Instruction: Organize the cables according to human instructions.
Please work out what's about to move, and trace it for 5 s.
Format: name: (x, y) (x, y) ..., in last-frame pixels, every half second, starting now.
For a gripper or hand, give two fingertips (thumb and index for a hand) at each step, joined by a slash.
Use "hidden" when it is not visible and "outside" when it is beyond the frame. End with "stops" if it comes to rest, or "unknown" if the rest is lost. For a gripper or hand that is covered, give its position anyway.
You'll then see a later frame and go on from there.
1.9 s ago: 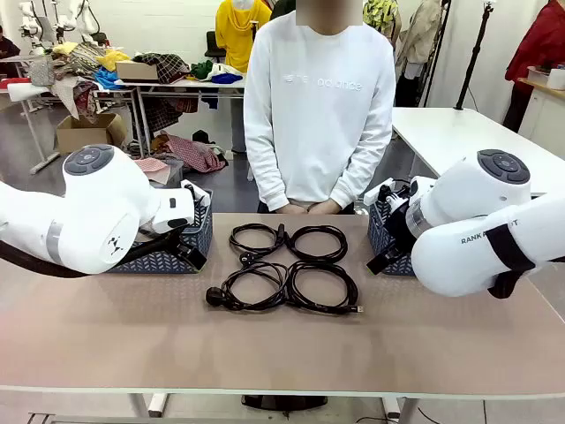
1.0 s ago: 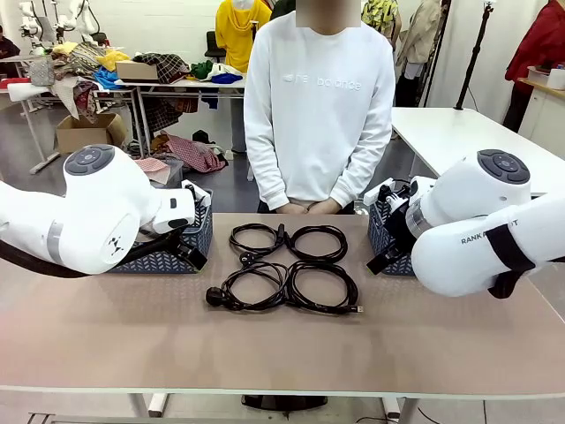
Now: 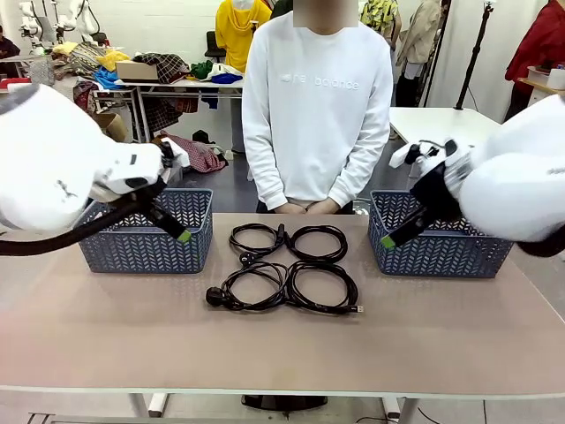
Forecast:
hand on the left: (305, 208)/(306, 218) (299, 210)/(300, 220) (294, 211)/(294, 221) (274, 212)/(271, 224) (234, 178)/(232, 192) (179, 175)/(170, 196) (166, 183)/(155, 206) (166, 187)/(154, 211) (166, 186)/(154, 210) (161, 184)/(150, 208) outside
hand on the right: (307, 209)/(305, 219) (306, 210)/(305, 220) (306, 211)/(305, 221) (335, 219)/(337, 230) (345, 220)/(348, 232) (350, 220)/(353, 231) outside outside (348, 220)/(350, 231) (344, 219)/(347, 230) (341, 219)/(344, 230)
robot's left gripper: (186, 238)/(163, 217) (154, 223)/(137, 203) (147, 219)/(130, 201) (148, 218)/(131, 200) (148, 218)/(131, 200) (148, 218)/(131, 200) (148, 218)/(131, 200) (148, 218)/(131, 200) (156, 219)/(140, 199) (208, 233)/(200, 206) (230, 268)/(231, 239)
robot's right gripper: (407, 225)/(385, 243) (435, 209)/(419, 227) (438, 209)/(423, 227) stops

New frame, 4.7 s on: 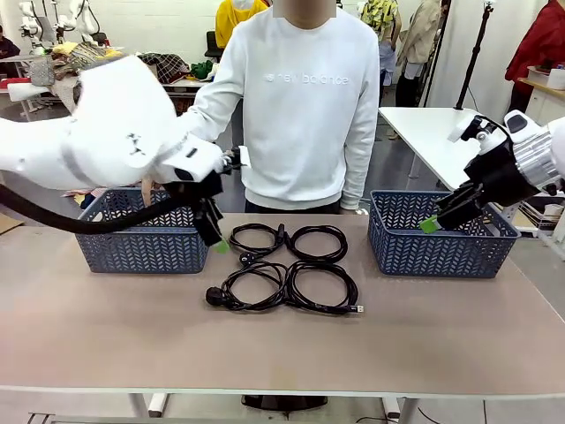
hand on the left: (158, 184)/(147, 207) outside outside outside (162, 186)/(151, 209) (168, 186)/(156, 210) stops
robot's left gripper: (224, 248)/(220, 219) (229, 276)/(232, 247) (229, 276)/(232, 247) (230, 279)/(233, 249) (238, 296)/(243, 267) (243, 311)/(250, 282) (245, 317)/(251, 288) (246, 318)/(252, 292) (249, 315)/(251, 303) (250, 308)/(250, 308) (247, 299)/(248, 294)

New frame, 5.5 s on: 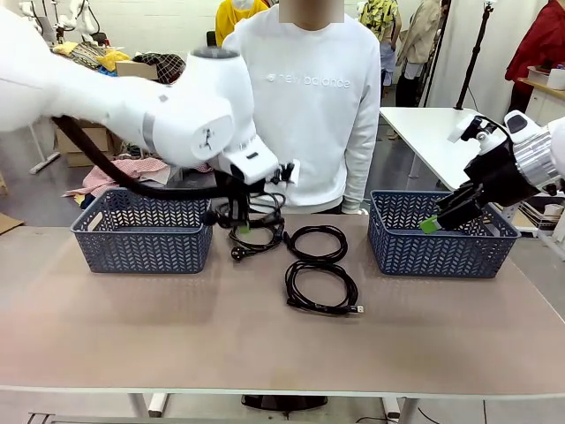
large coiled black power cord: (245, 210) (204, 178) (172, 173) (161, 187) (162, 211) (162, 235) (161, 243) stops
hand on the left: outside (250, 194)/(249, 207) (249, 195)/(248, 208) (247, 197)/(248, 210) (246, 203)/(246, 215) (245, 207)/(245, 218) (245, 207)/(244, 219) (243, 208)/(242, 220) (241, 209)/(240, 221) stops
robot's left gripper: (247, 236)/(248, 231) (209, 190)/(210, 186) (171, 186)/(171, 182) (165, 202)/(164, 198) (164, 211)/(164, 206) (163, 216)/(161, 198) (163, 215)/(160, 193) (166, 215)/(162, 193) (166, 216)/(162, 193) (186, 206)/(180, 183) (212, 224)/(203, 201)

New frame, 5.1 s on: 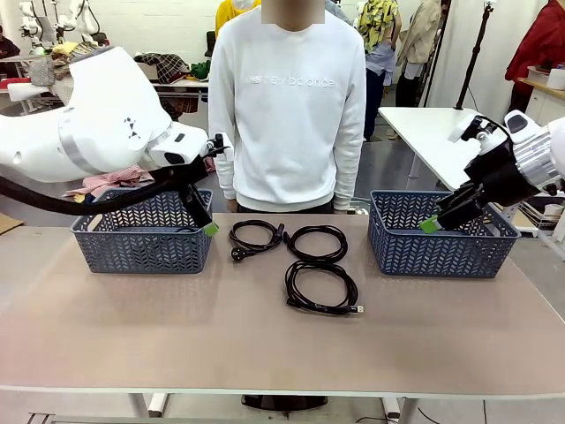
hand on the left: (237, 211)/(236, 223) (236, 211)/(235, 223) (234, 211)/(233, 223) (234, 212)/(233, 224) (237, 211)/(237, 222) (243, 208)/(242, 220) stops
hand on the right: (335, 219)/(338, 231) (339, 215)/(344, 226) (382, 187)/(399, 200) (416, 178)/(437, 195) (420, 184)/(439, 201) (420, 184)/(437, 201) (421, 185)/(437, 201) outside outside outside outside
robot's left gripper: (213, 230)/(203, 206) (217, 249)/(210, 222) stops
robot's right gripper: (439, 209)/(424, 227) (439, 209)/(424, 227) (439, 209)/(424, 227) (439, 209)/(424, 227) (439, 209)/(424, 227) (439, 209)/(424, 227) (409, 224)/(395, 247) (363, 255)/(353, 284) (345, 269)/(339, 299) (346, 269)/(340, 300) (344, 273)/(338, 304)

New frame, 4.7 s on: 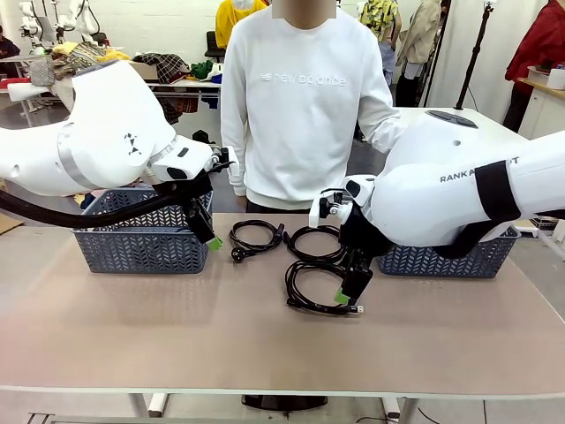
coiled black USB cable: (322, 288) (322, 288) (322, 288) (322, 288) (322, 288) (322, 288) (322, 288) (321, 286) (327, 273) (372, 229) (418, 205)
robot's right gripper: (345, 270)/(339, 301) (337, 283)/(332, 314) (322, 292)/(317, 323) (328, 295)/(326, 326) (326, 296)/(322, 326) (327, 302)/(324, 327) (322, 310)/(321, 319) (322, 313)/(322, 317) (323, 298)/(323, 302) (375, 244)/(376, 248) (431, 224)/(432, 227)

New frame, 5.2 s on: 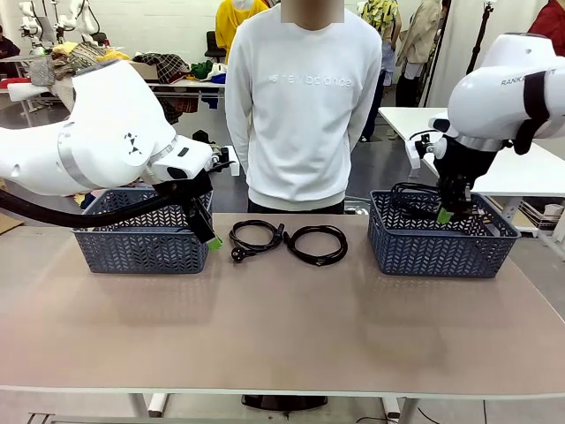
coiled black USB cable: (433, 202) (432, 199) (428, 199) (423, 202) (423, 211) (423, 230) (422, 241) stops
robot's right gripper: (440, 219)/(441, 222) (441, 213)/(442, 215) (436, 215)/(437, 218) (427, 215)/(428, 218) (425, 220)/(426, 223) (425, 210)/(426, 226) (425, 205)/(425, 225) (425, 207)/(426, 228) (425, 207)/(426, 228) (420, 205)/(420, 225) (408, 191)/(403, 212)

